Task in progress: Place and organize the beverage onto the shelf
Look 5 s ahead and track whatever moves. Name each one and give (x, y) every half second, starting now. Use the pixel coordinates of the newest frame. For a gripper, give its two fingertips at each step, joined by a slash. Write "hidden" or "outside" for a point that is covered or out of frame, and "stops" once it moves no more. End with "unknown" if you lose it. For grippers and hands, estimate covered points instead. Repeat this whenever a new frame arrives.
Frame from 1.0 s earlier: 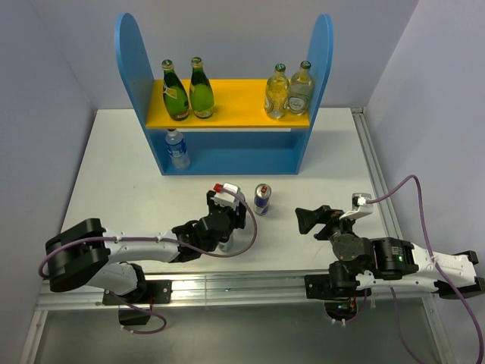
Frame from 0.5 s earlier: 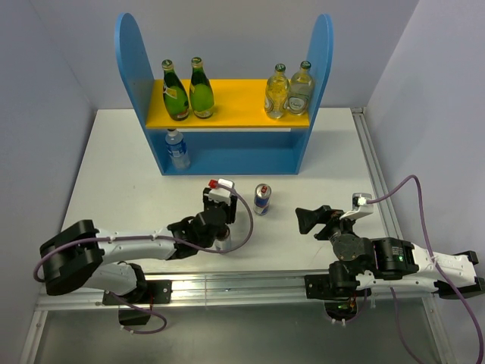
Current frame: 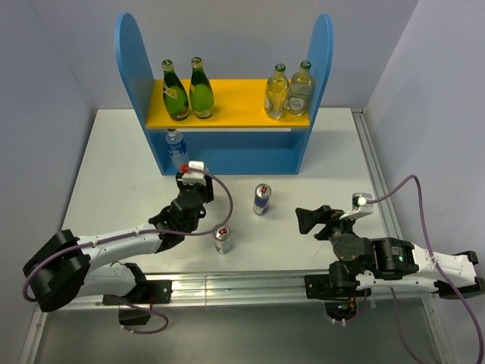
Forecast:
water bottle with blue label: (200, 180) hidden hidden hidden hidden hidden (194, 148) stops
robot's left gripper: (194, 175)/(209, 176) (189, 163)/(203, 163) (190, 152)/(204, 151) (186, 148)/(200, 146) (185, 145)/(201, 143) (181, 138)/(206, 133) (184, 155)/(211, 152) (194, 217)/(223, 218) (201, 246)/(229, 250) (207, 238)/(232, 241) (217, 219)/(232, 221)
robot's right gripper: (298, 208)/(320, 210) (297, 208)/(320, 210) (296, 209)/(319, 210) (296, 209)/(319, 210) (296, 209)/(319, 210) (296, 209)/(319, 210) (297, 209)/(320, 210) (296, 209)/(319, 210) (296, 209)/(319, 210) (296, 209)/(319, 210) (267, 218)/(293, 215)

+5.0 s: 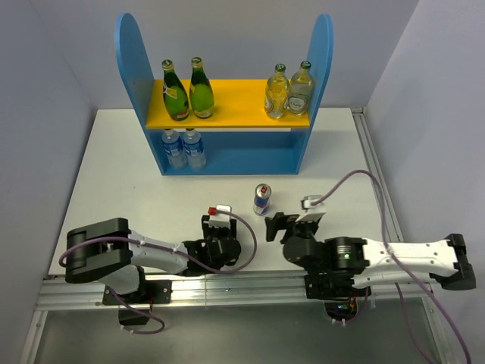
blue and silver drink can: (262, 199) (262, 199) (262, 199) (264, 198) (267, 193) (270, 175) (272, 156) hidden hidden hidden (265, 153)
robot's left gripper: (217, 219)/(232, 221) (213, 185)/(228, 186) (233, 166)/(247, 168) (236, 157)/(249, 159) (237, 150)/(250, 151) (229, 154)/(251, 156) (226, 160)/(251, 161) (223, 174)/(250, 176) (206, 187)/(234, 187) (201, 194)/(230, 194) (185, 189)/(216, 187)
robot's right gripper: (267, 218)/(293, 215) (248, 209)/(274, 209) (250, 203)/(272, 204) (254, 197)/(269, 198) (257, 192)/(272, 194) (262, 180)/(277, 183) (262, 154)/(277, 157) (256, 152)/(271, 156) (255, 148)/(273, 154) (257, 148)/(279, 154) (245, 174)/(272, 177)

